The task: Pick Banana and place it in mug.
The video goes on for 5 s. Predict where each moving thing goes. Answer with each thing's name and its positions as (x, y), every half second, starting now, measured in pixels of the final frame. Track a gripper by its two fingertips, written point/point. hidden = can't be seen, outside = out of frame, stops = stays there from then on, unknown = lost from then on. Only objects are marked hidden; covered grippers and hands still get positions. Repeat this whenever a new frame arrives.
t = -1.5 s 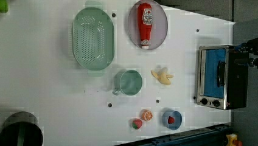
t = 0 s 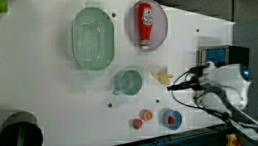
peeled toy banana: (162, 76) (163, 76) (164, 75) (171, 77) (188, 77) (204, 72) (167, 86) (145, 84) (133, 84) (128, 83) (128, 83)
black robot gripper: (167, 89)/(181, 85) (160, 83)/(169, 82) (162, 79)/(166, 80) (169, 81)/(174, 82) (185, 81)/(190, 82) (200, 77)/(206, 78) (163, 91)/(168, 92) (142, 90)/(147, 91) (132, 88)/(139, 89) (133, 87)/(144, 87) (171, 76)/(189, 78)

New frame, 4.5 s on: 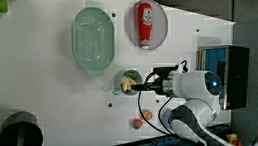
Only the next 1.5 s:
black robot gripper: (131, 87)/(143, 87) (169, 76)/(187, 78) (228, 69)/(240, 77) (245, 72)/(254, 88)

